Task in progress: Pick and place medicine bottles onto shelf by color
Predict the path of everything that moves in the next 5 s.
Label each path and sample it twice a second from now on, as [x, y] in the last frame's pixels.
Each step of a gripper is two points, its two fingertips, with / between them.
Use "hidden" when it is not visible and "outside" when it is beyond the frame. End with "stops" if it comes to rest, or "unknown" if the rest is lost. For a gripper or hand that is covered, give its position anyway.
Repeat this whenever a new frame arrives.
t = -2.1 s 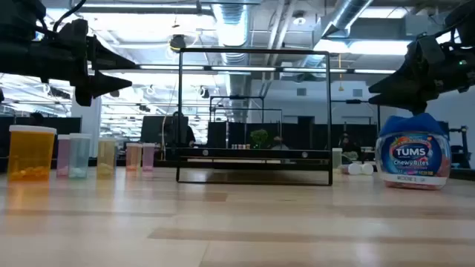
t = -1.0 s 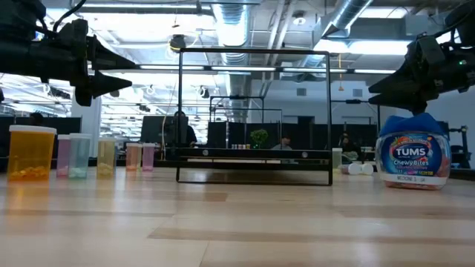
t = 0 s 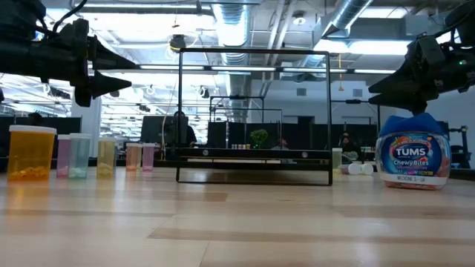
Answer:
purple pill bottle: [148, 156] [148, 156] [148, 156] [148, 156] [148, 156] [148, 156] [148, 156] [148, 156] [148, 156] [148, 156] [163, 145]
robot's left gripper: [132, 85]/[135, 69] [134, 76]/[135, 51] [134, 44]/[129, 19] [158, 88]/[166, 78] [149, 120]/[162, 120] [150, 122]/[164, 119] [149, 116]/[162, 115] [144, 140]/[158, 140] [145, 150]/[158, 150] [147, 150]/[154, 150] [167, 135]/[171, 135]

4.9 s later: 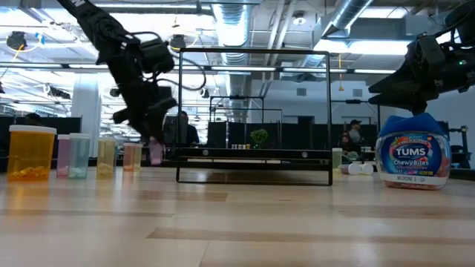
purple pill bottle: [156, 151] [193, 121] [232, 130] [238, 134] [244, 139] [240, 142] stops
robot's left gripper: [158, 143]/[163, 142] [196, 116]/[200, 115] [234, 124]/[238, 124] [249, 131]/[254, 131] [242, 133]/[247, 133] [239, 135]/[244, 135] [239, 134]/[245, 135] [240, 128]/[247, 128] [216, 110]/[224, 110] [146, 126]/[157, 127] [131, 137]/[147, 140]

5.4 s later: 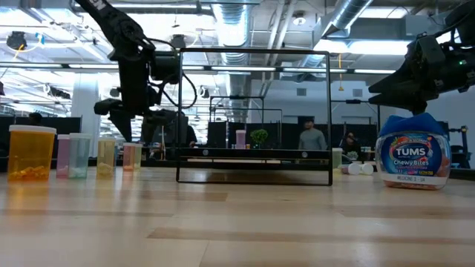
pale yellow pill bottle: [137, 156] [137, 156] [152, 150] [198, 124] [210, 131] [222, 137] stops
robot's left gripper: [131, 142]/[147, 146] [133, 149]/[145, 153] [149, 147]/[156, 148] [197, 121]/[203, 121] [217, 130]/[223, 131] [219, 133]/[225, 134] [219, 136]/[225, 137] [220, 134]/[229, 135] [214, 113]/[222, 114] [145, 114]/[155, 115] [124, 133]/[137, 134]

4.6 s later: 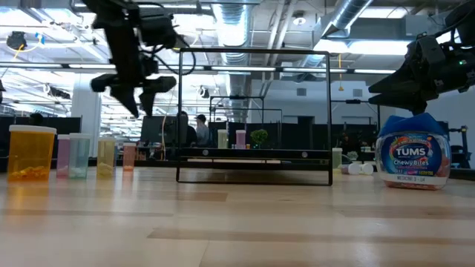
small orange pill bottle: [129, 156] [129, 156] [129, 156] [138, 155] [174, 138] [213, 132] [223, 137] stops
robot's left gripper: [137, 118]/[148, 119] [125, 134]/[139, 135] [123, 146]/[139, 149] [133, 151]/[142, 152] [174, 135]/[180, 134] [212, 129]/[217, 129] [220, 137]/[226, 137] [217, 140]/[225, 140] [217, 123]/[226, 122] [217, 90]/[224, 88] [227, 81]/[233, 79]

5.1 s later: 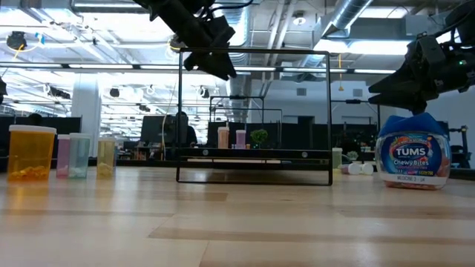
robot's left gripper: [229, 79]/[235, 77] [236, 67]/[242, 64] [239, 61]/[245, 58] [237, 57]/[243, 55] [232, 58]/[238, 56] [231, 60]/[237, 58] [228, 65]/[233, 63] [225, 68]/[231, 67] stops
robot's right gripper: [368, 91]/[368, 102] [364, 57]/[363, 71] [368, 58]/[374, 71] [364, 75]/[375, 85] [342, 77]/[352, 87] [334, 86]/[345, 95] [331, 109]/[346, 114] [326, 128]/[342, 132] [324, 144]/[340, 147] [325, 155]/[341, 156] [330, 156]/[337, 156]

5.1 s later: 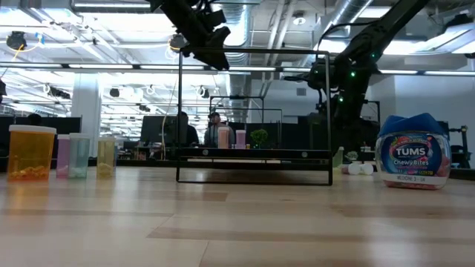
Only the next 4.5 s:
pale green pill bottle: [338, 159] [306, 128] [285, 112] [274, 122] [269, 129] [263, 136] [263, 136] [263, 136] [264, 140] [264, 142]
robot's left gripper: [222, 70]/[227, 70] [212, 76]/[218, 77] [208, 79]/[214, 80] [201, 82]/[207, 84] [188, 87]/[193, 90] [178, 84]/[183, 87] [172, 70]/[178, 72] stops
robot's right gripper: [330, 155]/[338, 155] [296, 118]/[304, 120] [281, 102]/[289, 104] [268, 119]/[276, 120] [259, 128]/[267, 129] [258, 131]/[266, 131] [257, 131]/[265, 131] [258, 131]/[265, 132] [260, 136]/[267, 136] [255, 134]/[264, 134]

